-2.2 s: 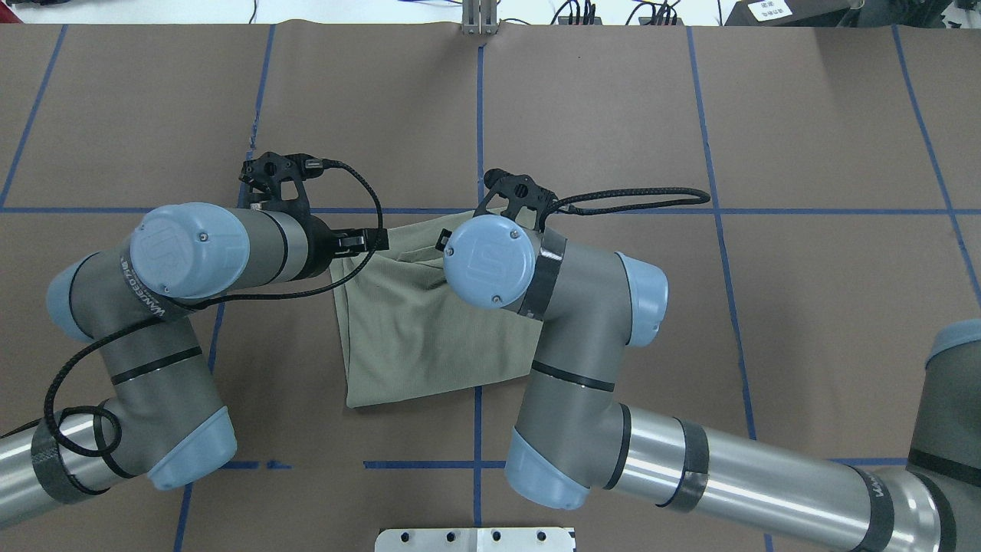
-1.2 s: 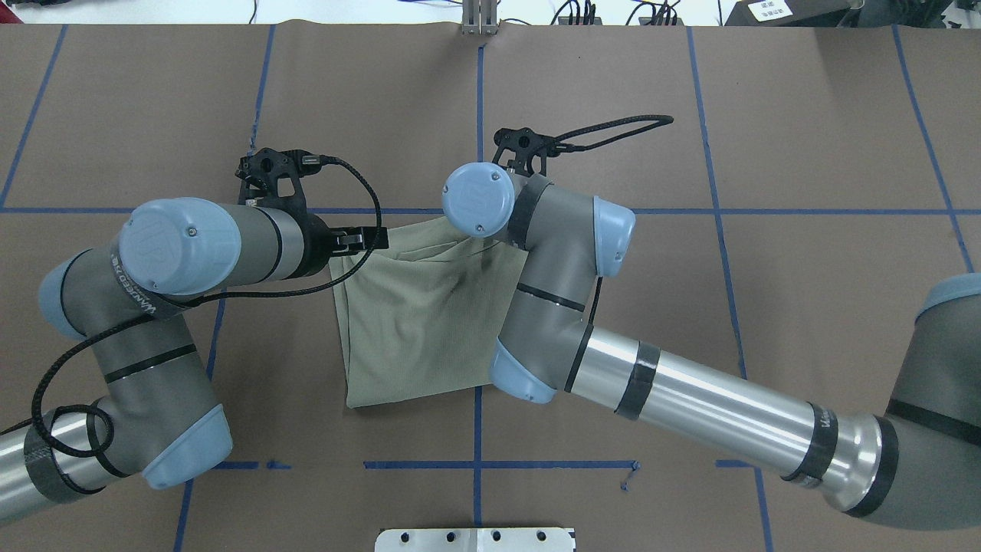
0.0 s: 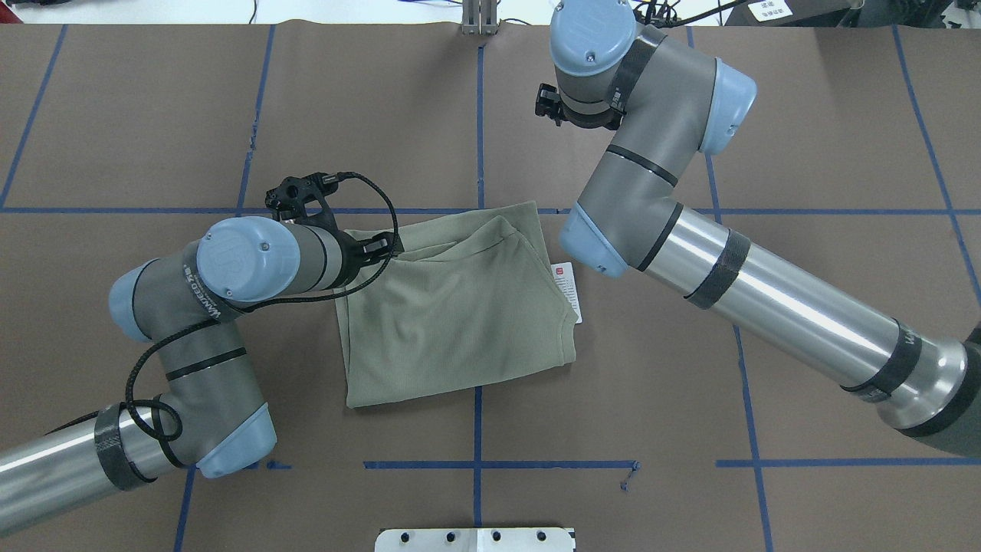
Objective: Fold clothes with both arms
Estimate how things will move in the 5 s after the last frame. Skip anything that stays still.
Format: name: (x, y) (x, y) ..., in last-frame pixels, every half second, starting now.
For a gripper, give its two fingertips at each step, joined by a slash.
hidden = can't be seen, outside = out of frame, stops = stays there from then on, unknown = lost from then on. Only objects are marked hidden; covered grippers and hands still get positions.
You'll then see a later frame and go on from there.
olive green shirt: (452, 305) (445, 300) (439, 294) (434, 290) (434, 290) (434, 290) (434, 290) (434, 290) (439, 283) (445, 275) (449, 270)
robot's left gripper: (345, 266)/(393, 250) (367, 265)/(397, 253) (366, 240)/(368, 239) (342, 227)/(360, 221) (289, 205)/(343, 200) (232, 198)/(283, 201) (223, 202)/(273, 206) (221, 204)/(271, 207) (221, 206)/(271, 209) (221, 206)/(271, 210) (211, 198)/(262, 203)
robot's right gripper: (562, 121)/(618, 133) (561, 122)/(618, 133) (560, 123)/(617, 134) (555, 126)/(611, 138) (498, 145)/(547, 172) (463, 195)/(498, 222) (466, 201)/(492, 223) (474, 203)/(496, 220) (492, 202)/(493, 202) (520, 183)/(520, 184) (538, 147)/(560, 153)

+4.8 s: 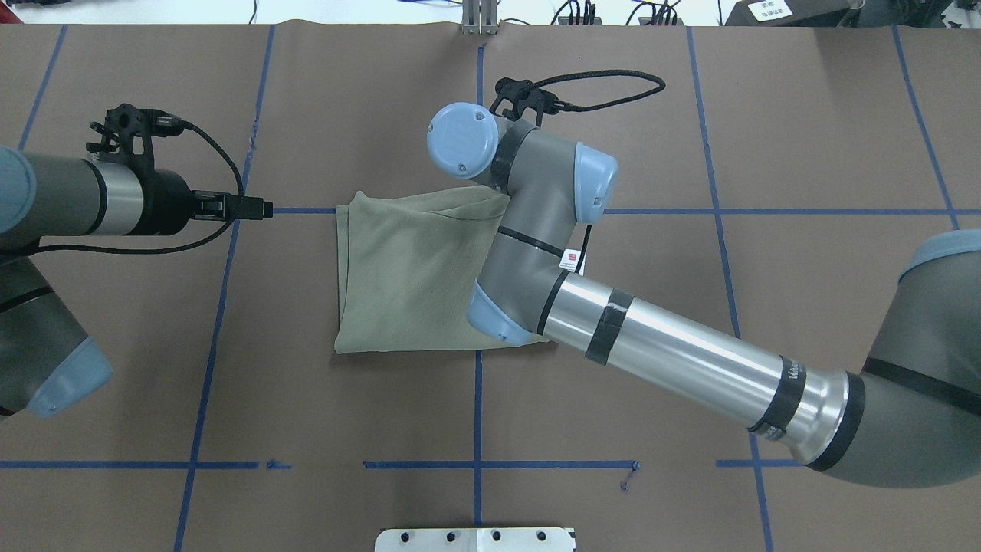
robot's left gripper: (220, 205)/(270, 209) (151, 160)/(206, 174) outside outside outside outside outside stops
robot's right gripper: (527, 170)/(538, 174) (608, 110)/(659, 112) (889, 88)/(963, 66) outside outside outside outside outside outside outside outside

